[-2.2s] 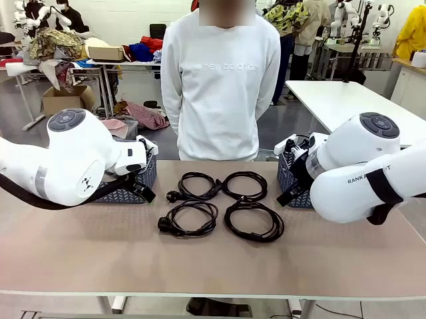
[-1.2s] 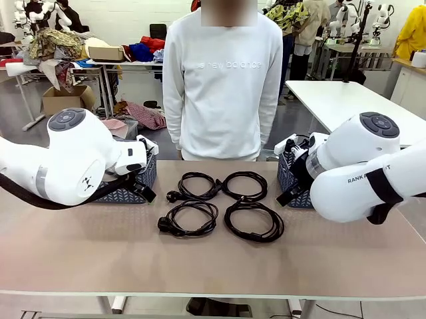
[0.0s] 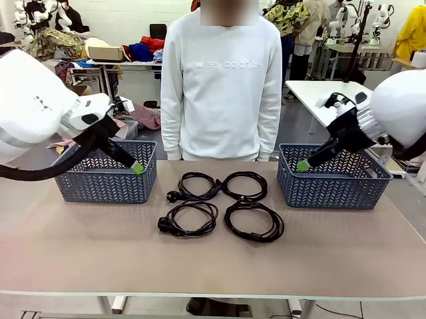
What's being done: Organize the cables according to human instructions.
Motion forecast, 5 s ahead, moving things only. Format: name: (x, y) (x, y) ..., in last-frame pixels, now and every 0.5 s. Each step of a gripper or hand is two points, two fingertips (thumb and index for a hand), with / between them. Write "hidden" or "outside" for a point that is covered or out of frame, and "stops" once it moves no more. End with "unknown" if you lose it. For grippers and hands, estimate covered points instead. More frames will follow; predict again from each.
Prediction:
hand on the right: outside outside (269, 160)/(274, 167) (301, 128)/(298, 132) (310, 143)/(322, 154) (307, 142)/(320, 154) (310, 136)/(321, 149) outside outside outside outside
robot's left gripper: (139, 171)/(126, 160) (128, 159)/(116, 152) stops
robot's right gripper: (313, 157)/(300, 167) (322, 156)/(310, 164) (324, 158)/(312, 166) (324, 158)/(312, 166) (324, 158)/(312, 166) (324, 158)/(312, 166) (313, 164)/(299, 173) (292, 176)/(274, 187) (278, 181)/(261, 192) (278, 181)/(261, 192) (273, 192)/(254, 202)

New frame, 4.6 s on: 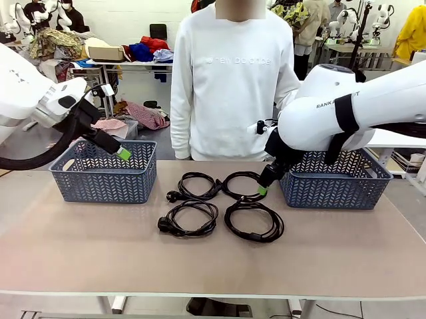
robot's right gripper: (278, 181)/(261, 192) (270, 195)/(251, 205) (264, 205)/(243, 215) (261, 212)/(240, 223) (256, 215)/(236, 227) (252, 218)/(231, 230) (254, 222)/(233, 235) (255, 226)/(235, 240) (255, 225)/(236, 239) (253, 229)/(239, 240) (244, 233)/(240, 236)

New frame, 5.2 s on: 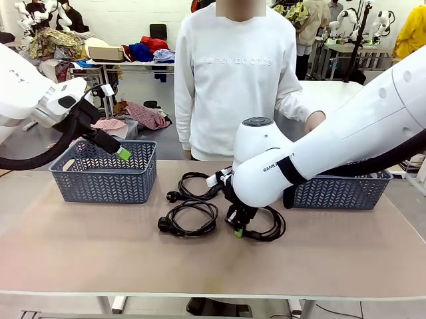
coiled black cable: (256, 222) (254, 227) (259, 213) (276, 188) (307, 154) (313, 145) (314, 145) (328, 144) (343, 141) (338, 139) (335, 137)
hand on the right: (310, 142)/(322, 154) (310, 142)/(322, 154) (328, 115)/(339, 123) outside outside outside outside outside outside outside outside
robot's right gripper: (241, 234)/(240, 235) (238, 239)/(235, 241) (243, 231)/(241, 233) (267, 209)/(267, 211) (312, 168)/(313, 170) (320, 158)/(321, 160) (318, 159)/(319, 161) (337, 157)/(339, 159) (348, 154)/(349, 156) (342, 152)/(343, 153) (338, 150)/(339, 151)

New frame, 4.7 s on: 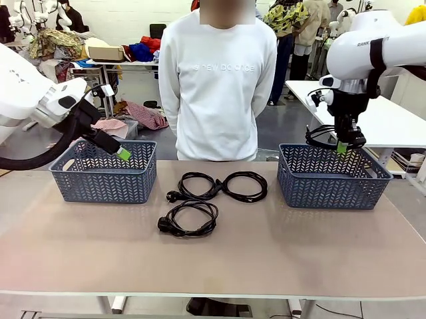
coiled black cable: (335, 138) (335, 136) (323, 184) stops
robot's right gripper: (340, 150)/(341, 152) (338, 149)/(339, 151) (337, 145)/(341, 153) (337, 139)/(342, 151) (338, 138)/(343, 150) (337, 138)/(343, 150) (334, 136)/(339, 148) (318, 141)/(317, 156) (304, 160)/(301, 178) (302, 168)/(300, 186) (302, 167)/(300, 185)

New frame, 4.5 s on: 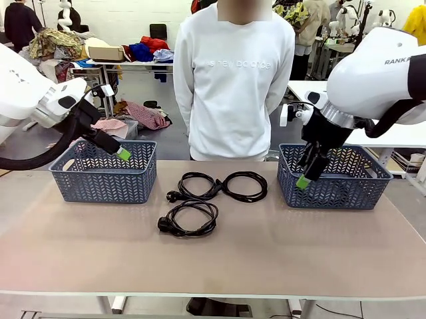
hand on the left: outside outside outside (122, 128)/(115, 134) (132, 144)/(121, 152) (133, 145)/(122, 154) (133, 146)/(121, 159) (132, 147)/(122, 161) (134, 148)/(123, 161) stops
robot's left gripper: (127, 157)/(114, 151) (127, 157)/(114, 151) (127, 157)/(114, 151) (127, 157)/(114, 151) (127, 157)/(114, 151) (127, 158)/(114, 151) (146, 168)/(136, 156) (169, 189)/(165, 171) (172, 198)/(170, 178) (172, 199)/(171, 179) (179, 219)/(182, 196)

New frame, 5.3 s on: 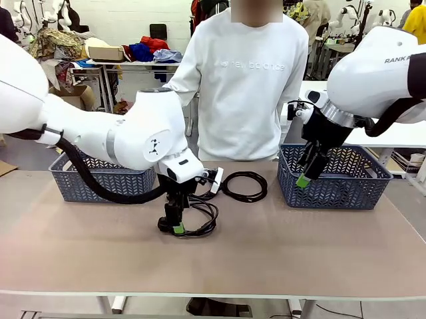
coiled black power cord with plug: (189, 219) (189, 219) (189, 219) (189, 219) (189, 219) (189, 219) (189, 219) (189, 220) (190, 222) (190, 222) (189, 207)
hand on the left: outside outside (135, 146)/(124, 158) (135, 146)/(124, 158) (135, 146)/(124, 158) (134, 146)/(124, 158) (134, 146)/(124, 158) (134, 146)/(124, 158) (134, 146)/(124, 158) (135, 142)/(124, 154) (136, 137)/(124, 148)
robot's left gripper: (181, 230)/(188, 207) (183, 240)/(191, 217) (182, 245)/(189, 223) (185, 245)/(191, 224) (186, 247)/(192, 227) (187, 250)/(194, 230) (186, 253)/(193, 233) (189, 249)/(193, 236) (191, 243)/(192, 241) (189, 244)/(190, 240) (195, 226)/(195, 222)

